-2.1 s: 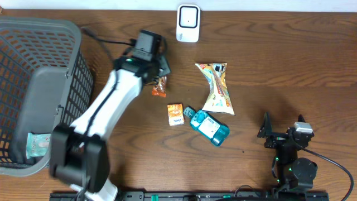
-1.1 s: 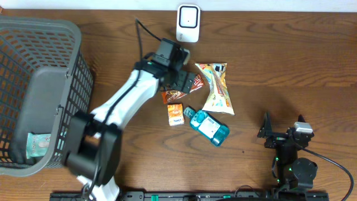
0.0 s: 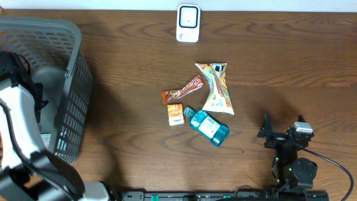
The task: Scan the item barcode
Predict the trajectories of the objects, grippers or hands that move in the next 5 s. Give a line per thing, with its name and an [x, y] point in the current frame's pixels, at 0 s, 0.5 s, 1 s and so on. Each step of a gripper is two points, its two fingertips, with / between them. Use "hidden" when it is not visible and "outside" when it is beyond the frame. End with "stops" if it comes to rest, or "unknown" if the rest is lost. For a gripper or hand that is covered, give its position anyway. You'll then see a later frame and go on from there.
light teal wipes pack: [42, 145] hidden hidden hidden [28, 75] [134, 55] [210, 67] [242, 82] [252, 90] stops
robot's left gripper: [29, 128]/[31, 99] [46, 149]/[41, 127] [45, 143]/[45, 142] [44, 107]/[44, 105] [11, 64]/[11, 62] [145, 57]/[147, 57] [222, 60]/[224, 61] [240, 82]/[242, 82] [235, 81]/[246, 83] [218, 59]/[239, 68] [155, 12]/[189, 29]

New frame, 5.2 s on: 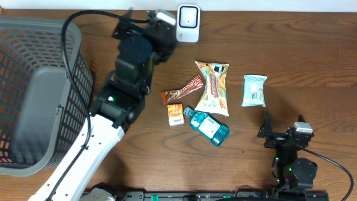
light teal wipes pack: [254, 90] [254, 90] [254, 90] [254, 90] [254, 90] [254, 90] [254, 90] [254, 91] [247, 86] [234, 79] [222, 71]
robot's left gripper: [129, 11]/[162, 27] [92, 32]/[123, 47] [109, 37]/[138, 52] [78, 40]/[120, 57] [23, 97]/[90, 105] [21, 97]/[89, 105] [22, 101]/[90, 109] [7, 102]/[77, 103] outside/[70, 104] outside/[73, 105] outside/[75, 105]
robot's right gripper: [267, 112]/[297, 115] [267, 112]/[297, 115] [263, 111]/[288, 115] [259, 110]/[279, 111] [253, 75]/[279, 80] [217, 70]/[245, 71] [235, 80]/[261, 84] [239, 89]/[262, 89] [252, 92]/[252, 92] [232, 86]/[232, 86] [222, 72]/[222, 72]

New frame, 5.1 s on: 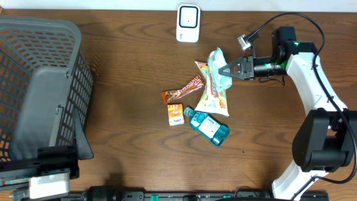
light teal wipes pack: [219, 69] [205, 70] [192, 73] [192, 74] [194, 72] [199, 60] [200, 43] [197, 25] [195, 14] stops
robot's left gripper: outside/[75, 105] outside/[75, 105] [33, 105]/[101, 116] [45, 139]/[111, 146] [50, 172]/[115, 168] [5, 164]/[76, 159] [13, 149]/[77, 147] [8, 148]/[70, 142] [9, 146]/[71, 140] [10, 145]/[72, 139] [13, 142]/[73, 137]
robot's right gripper: [219, 70]/[219, 70] [215, 67]/[215, 67] [196, 77]/[196, 77] [196, 78]/[196, 78] [195, 80]/[195, 80] [196, 67]/[196, 67] [197, 37]/[197, 37] [200, 21]/[200, 21] [196, 26]/[196, 26] [194, 21]/[194, 21] [195, 25]/[195, 25]

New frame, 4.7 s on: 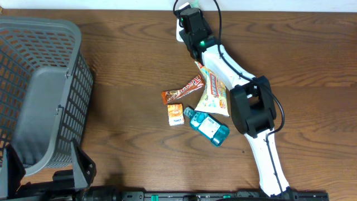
light teal wipes pack: [195, 15] [195, 17] [197, 20] [197, 18] [201, 15] [204, 15] [225, 24] [278, 39] [341, 95] hidden hidden
robot's left gripper: [11, 145]/[72, 139] [13, 142]/[73, 137] [13, 142]/[73, 137] [13, 142]/[73, 137] [13, 142]/[73, 137] [13, 142]/[73, 137] [13, 142]/[73, 137] [13, 142]/[73, 137] [14, 142]/[74, 136] [20, 135]/[78, 130] [54, 115]/[102, 120]
robot's right gripper: [194, 23]/[194, 23] [195, 26]/[195, 26] [199, 27]/[199, 27] [192, 29]/[192, 29] [200, 11]/[200, 11] [202, 19]/[202, 19] [205, 21]/[205, 21] [278, 45]/[278, 45] [340, 94]/[340, 94] [349, 115]/outside [311, 51]/[337, 66]

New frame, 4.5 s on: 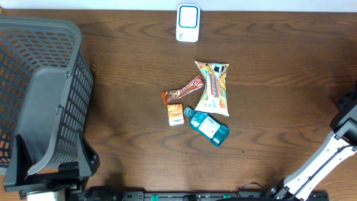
yellow snack bag: [213, 89] [213, 89] [213, 89] [213, 88] [211, 84] [208, 80] [210, 69] [210, 60] [206, 62] [186, 59] [184, 19]
robot's left gripper: [20, 135]/[78, 130] [54, 115]/[102, 120] [85, 108]/[119, 114] [92, 106]/[124, 109] [97, 108]/[126, 109] [98, 112]/[127, 112] stops
robot's right gripper: [349, 115]/outside [311, 51]/[337, 66] [233, 38]/[259, 49] [191, 74]/[214, 70] [208, 81]/[225, 79] [217, 86]/[217, 86] [205, 69]/[205, 69] [204, 57]/[204, 57] [203, 64]/[203, 64] [179, 57]/[179, 57] [180, 12]/[180, 12]

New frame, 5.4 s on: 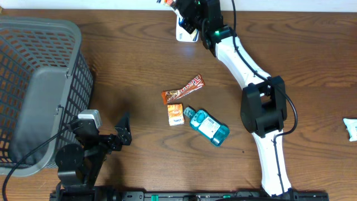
red candy bar: [184, 90] [184, 90] [184, 90] [184, 90] [184, 90] [184, 90] [184, 90] [181, 90] [178, 83] [176, 79] [176, 79]
light teal wipes pack: [353, 130] [353, 130] hidden hidden hidden [355, 138] stops
yellow snack bag: [181, 15] [228, 31] [343, 68] [345, 90] stops
robot's right gripper: [179, 7]/[179, 7] [235, 14]/[235, 14] [356, 57]/outside [348, 77]/outside [281, 41]/[303, 53] [193, 45]/[212, 52] [172, 73]/[187, 82] [179, 88]/[183, 91] [175, 88]/[175, 88] [175, 76]/[175, 76] [173, 79]/[173, 79]

